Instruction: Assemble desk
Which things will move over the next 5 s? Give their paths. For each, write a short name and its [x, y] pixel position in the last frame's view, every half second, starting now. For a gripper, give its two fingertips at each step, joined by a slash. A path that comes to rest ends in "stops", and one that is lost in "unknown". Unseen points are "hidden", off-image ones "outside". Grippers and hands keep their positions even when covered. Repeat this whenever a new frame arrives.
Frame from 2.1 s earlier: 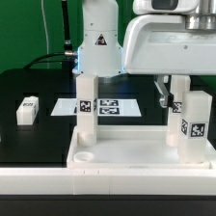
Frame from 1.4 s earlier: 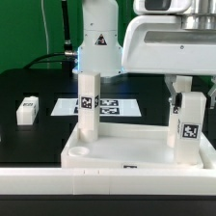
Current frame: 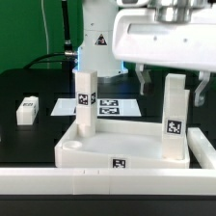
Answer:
gripper: [152, 93]/[192, 100] [111, 56]/[151, 58] [97, 56]/[136, 57] [66, 59]/[103, 60] [41, 65]/[77, 68] [3, 81]/[39, 87] [1, 85]/[36, 90] outside/[33, 87] outside/[33, 90] [2, 89]/[33, 90] outside/[30, 98]

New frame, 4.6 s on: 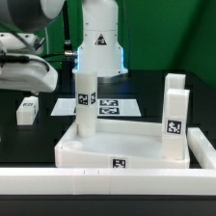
white desk leg: [28, 110] [28, 110] [28, 110] [28, 110] [28, 110] [28, 110] [26, 108] [20, 97] [19, 80] [17, 76] [19, 76]
gripper: [1, 89]/[32, 91] outside/[30, 97] outside/[30, 98] [2, 101]/[33, 102] [6, 109]/[36, 110] [12, 114]/[38, 116] [17, 114]/[30, 115] [8, 99]/[23, 99] [8, 82]/[24, 82] [4, 73]/[21, 74] [0, 70]/[18, 71]

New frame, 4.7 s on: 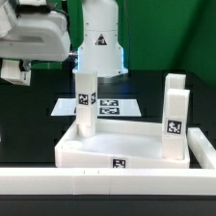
white desk leg: [17, 72] [20, 79] [23, 87] [25, 90] [42, 94] [51, 96] [61, 98] [65, 103] [71, 105] [74, 110] [73, 112]
gripper: [4, 67]/[21, 68] [4, 66]/[22, 67] [12, 63]/[32, 64] [19, 58]/[38, 59] [33, 64]/[52, 64] [53, 67]/[73, 67] [53, 67]/[73, 67] [57, 72]/[76, 72] [67, 75]/[87, 76] [67, 80]/[86, 81] [66, 83]/[85, 83]

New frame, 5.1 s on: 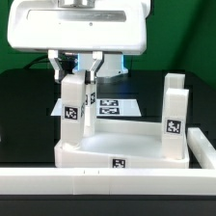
white desk top: [124, 146] [123, 146] [123, 146] [123, 146] [123, 146] [123, 146] [123, 146] [123, 146] [124, 146] [126, 146] [131, 146]
white desk leg: [174, 124] [175, 125] [175, 125] [175, 125] [175, 125] [175, 125] [175, 125] [176, 125] [176, 125] [179, 125] [184, 123]
gripper: [66, 83]/[85, 84] [64, 83]/[85, 85] [53, 83]/[96, 86] [45, 71]/[90, 73] [46, 79]/[89, 79] [52, 84]/[95, 83] [44, 93]/[88, 94] [60, 95]/[80, 96] [60, 95]/[79, 96] [62, 94]/[78, 97] [67, 93]/[75, 99]

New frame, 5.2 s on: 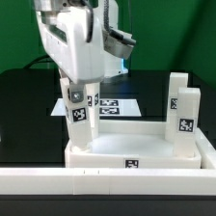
white desk leg: [77, 114] [79, 115] [81, 115] [81, 115] [81, 115] [81, 115] [81, 116] [82, 116] [82, 116] [82, 117] [85, 119]
white desk top: [133, 146] [135, 146] [135, 146] [135, 146] [135, 146] [135, 146] [135, 146] [135, 146] [136, 146] [136, 147] [137, 148]
white desk leg: [186, 123] [189, 122] [190, 122] [190, 122] [190, 122] [190, 122] [190, 122] [190, 122] [190, 122] [192, 123] [193, 123]
gripper: [71, 93]/[76, 100] [78, 93]/[76, 100] [79, 92]/[77, 102] [71, 91]/[89, 104] [65, 93]/[97, 102] [62, 96]/[102, 100] [62, 98]/[105, 98] [73, 98]/[92, 98] [74, 97]/[91, 99] [77, 98]/[88, 102] [85, 99]/[88, 105]

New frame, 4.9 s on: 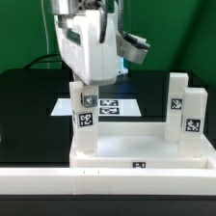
gripper: [84, 99]/[88, 104] [87, 101]/[88, 107] [81, 99]/[93, 110] [74, 99]/[102, 109] [68, 101]/[108, 106] [62, 103]/[107, 104] [66, 104]/[101, 104] [74, 104]/[93, 104] [75, 103]/[92, 106] [77, 103]/[87, 107] [82, 102]/[85, 108]

